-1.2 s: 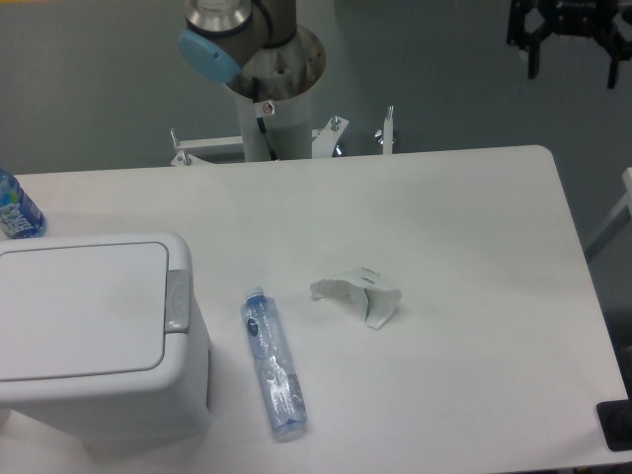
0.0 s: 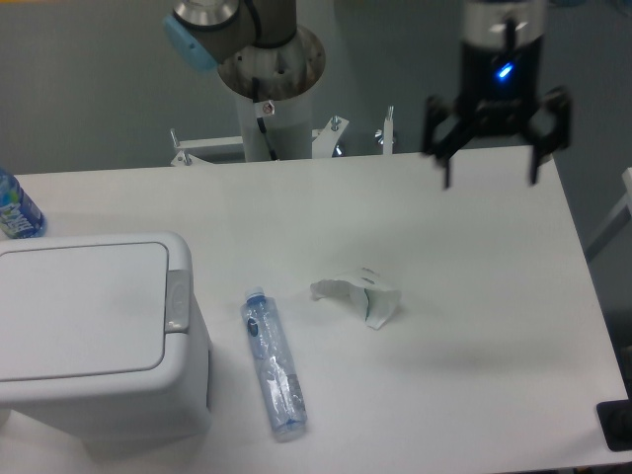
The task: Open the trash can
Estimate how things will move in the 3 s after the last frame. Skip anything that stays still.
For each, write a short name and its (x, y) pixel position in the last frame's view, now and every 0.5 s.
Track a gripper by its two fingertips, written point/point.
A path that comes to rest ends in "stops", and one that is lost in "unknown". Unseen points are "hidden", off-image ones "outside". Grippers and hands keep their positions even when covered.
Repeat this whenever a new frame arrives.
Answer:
white trash can lid: (81, 311) (81, 311) (81, 311) (81, 311) (81, 311) (81, 311) (39, 306)
black two-finger gripper: (446, 188)/(533, 185) (349, 247)/(431, 244) (276, 284)/(357, 283) (235, 295)/(317, 296) (195, 305)/(278, 309) (185, 308)/(267, 313) (184, 310)/(266, 315)

